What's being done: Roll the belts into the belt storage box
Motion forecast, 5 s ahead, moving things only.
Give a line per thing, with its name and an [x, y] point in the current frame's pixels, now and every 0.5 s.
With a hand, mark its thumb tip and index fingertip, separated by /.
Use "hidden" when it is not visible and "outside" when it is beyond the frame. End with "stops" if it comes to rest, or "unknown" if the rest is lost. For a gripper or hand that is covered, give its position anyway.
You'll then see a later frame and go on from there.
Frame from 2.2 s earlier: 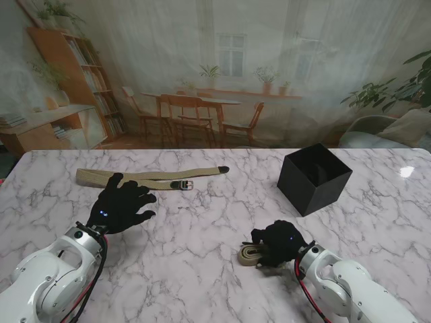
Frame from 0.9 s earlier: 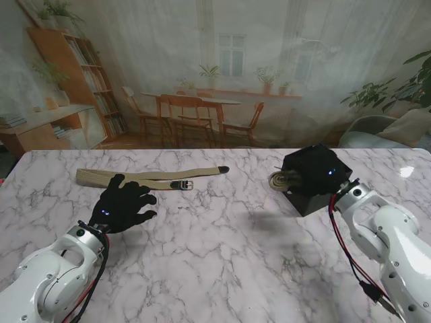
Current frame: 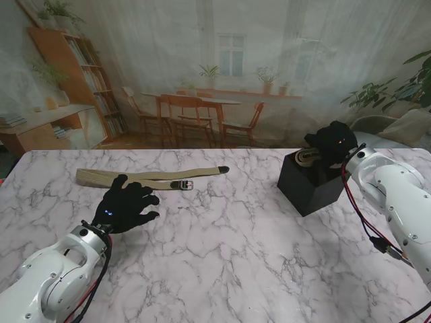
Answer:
rolled khaki belt: [312, 157] [311, 158] [310, 160] [312, 167] [312, 176] stops
left robot hand: [158, 215]/[158, 201] [159, 215]/[159, 202] [159, 215]/[159, 202] [160, 215]/[160, 202] [160, 215]/[160, 202] [161, 215]/[160, 201] [163, 213]/[163, 200] [160, 207]/[159, 194] [141, 184]/[139, 171] [130, 177]/[130, 161] [122, 184]/[124, 162]
right robot hand: [315, 164]/[308, 142] [315, 165]/[307, 144] [315, 167]/[306, 147] [317, 170]/[305, 152] [317, 167]/[303, 149] [304, 167]/[294, 148] [258, 196]/[255, 177] [244, 209]/[245, 192] [252, 211]/[252, 193] [257, 208]/[258, 192] [259, 208]/[259, 192]

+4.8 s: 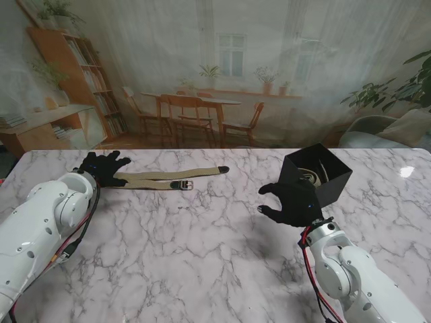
khaki belt with metal buckle: [144, 179] [144, 179] [144, 179] [144, 182] [143, 185] [143, 187] [144, 188] [150, 190] [166, 197] [180, 203] [182, 208]
left robot hand: [127, 182]/[129, 160] [114, 187]/[114, 165] [110, 188]/[108, 165] [106, 194]/[102, 175] [102, 196]/[100, 180] [98, 195]/[101, 181] [96, 196]/[102, 182] [105, 197]/[111, 186] [135, 207]/[142, 198] [160, 217]/[167, 209] [167, 218]/[174, 211]
right robot hand: [259, 208]/[259, 192] [259, 209]/[259, 192] [257, 210]/[258, 194] [256, 210]/[256, 194] [255, 211]/[256, 194] [256, 211]/[256, 194] [256, 211]/[257, 194] [254, 212]/[254, 193] [236, 219]/[234, 186] [210, 226]/[203, 197] [202, 241]/[198, 214]

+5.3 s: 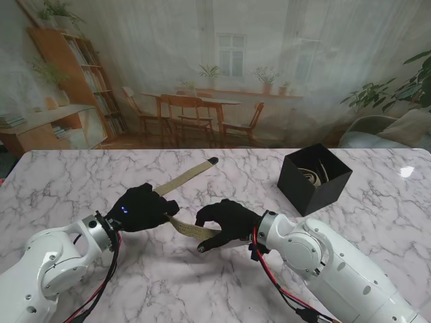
khaki belt with metal buckle: [182, 210] [184, 211] [188, 214] [191, 216] [194, 217] [196, 219] [194, 222] [189, 228] [189, 232] [189, 236] [186, 233]
left robot hand: [168, 218]/[176, 211] [175, 220]/[181, 213] [184, 226]/[191, 220] [181, 229]/[190, 221] [173, 230]/[186, 219] [162, 230]/[175, 218] [140, 225]/[144, 218] [125, 223]/[129, 216] [125, 227]/[130, 219] [125, 231]/[131, 221] [120, 229]/[125, 218]
right robot hand: [199, 249]/[198, 224] [204, 249]/[203, 228] [220, 249]/[217, 231] [229, 250]/[226, 232] [236, 249]/[233, 231] [246, 249]/[243, 231] [264, 251]/[262, 234] [272, 252]/[269, 238] [276, 257]/[272, 244] [281, 262]/[275, 250] [281, 255]/[278, 244]

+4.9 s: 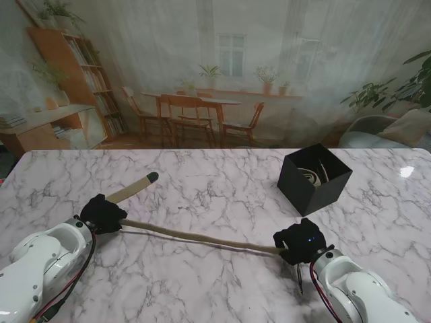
khaki belt with metal buckle: [186, 231] [183, 236] [170, 236] [159, 237] [168, 242] stops
left robot hand: [121, 227]/[125, 217] [109, 231]/[114, 221] [82, 226]/[88, 216] [74, 223]/[78, 212] [91, 224]/[90, 212] [107, 214]/[106, 199] [140, 202]/[139, 187] [165, 197]/[164, 183] [168, 203]/[166, 191] [164, 205]/[163, 194] [163, 206]/[163, 195]
right robot hand: [281, 254]/[277, 244] [284, 256]/[280, 245] [288, 255]/[284, 245] [289, 253]/[286, 243] [288, 249]/[285, 238] [288, 243]/[287, 231] [289, 237]/[292, 222] [304, 234]/[306, 215] [326, 241]/[315, 217] [322, 251]/[298, 229] [314, 252]/[293, 238]

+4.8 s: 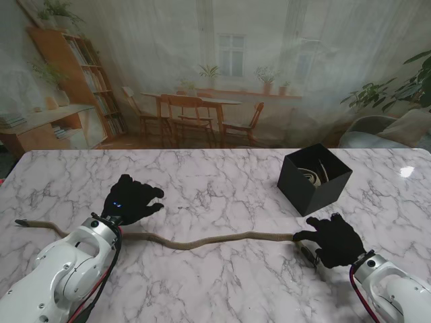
khaki belt with metal buckle: [170, 241] [171, 241] [172, 240] [173, 240] [174, 238] [175, 236] [177, 234] [185, 230] stops
right robot hand: [317, 252]/[294, 238] [309, 253]/[293, 240] [300, 253]/[292, 242] [293, 253]/[289, 241] [287, 251]/[285, 238] [282, 244]/[273, 235] [284, 246]/[274, 239] [286, 257]/[279, 242] [288, 257]/[278, 244] [286, 258]/[277, 244] [284, 258]/[276, 244]

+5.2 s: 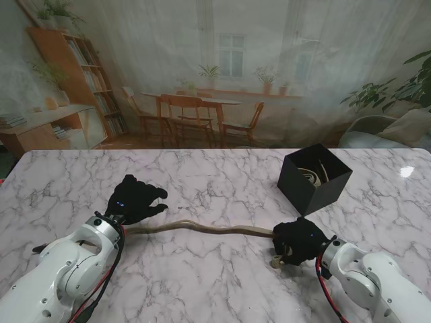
khaki belt with metal buckle: [183, 231] [183, 232] [189, 240] [194, 236] [196, 235] [201, 233] [201, 232] [202, 233] [202, 235] [201, 238] [201, 242]
right robot hand: [284, 258]/[276, 244] [281, 256]/[276, 242] [273, 251]/[271, 238] [272, 243]/[258, 229] [274, 245]/[267, 238] [275, 256]/[268, 242] [281, 258]/[268, 242] [289, 257]/[270, 243] [289, 258]/[273, 245] [283, 261]/[274, 246] [276, 258]/[271, 244]

